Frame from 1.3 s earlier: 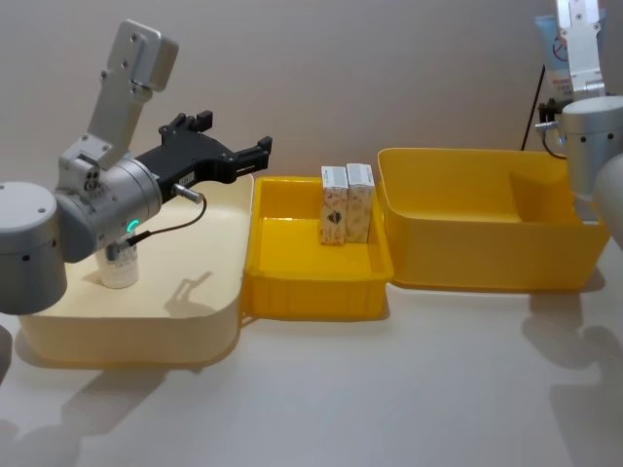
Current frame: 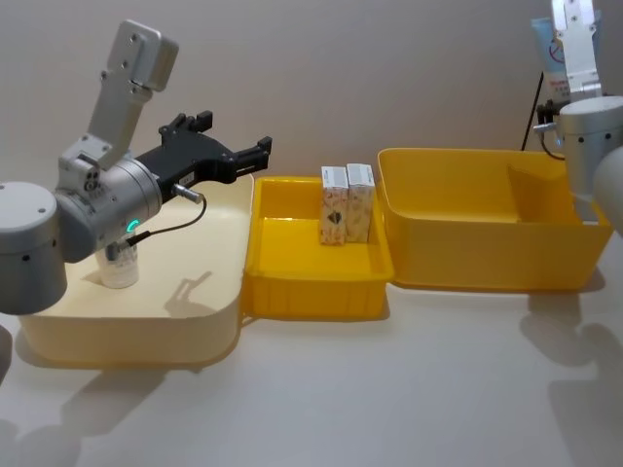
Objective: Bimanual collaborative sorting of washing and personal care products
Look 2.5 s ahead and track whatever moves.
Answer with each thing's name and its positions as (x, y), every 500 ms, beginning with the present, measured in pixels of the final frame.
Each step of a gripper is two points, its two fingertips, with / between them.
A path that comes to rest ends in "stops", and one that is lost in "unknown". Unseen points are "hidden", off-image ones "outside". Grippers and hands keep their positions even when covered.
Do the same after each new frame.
blue and white tube: (567, 73) (561, 124) (556, 175) (528, 183) (528, 179) (530, 178)
robot's right gripper: (554, 105)/(588, 98) (555, 105)/(588, 98) (542, 108)/(601, 95) stops

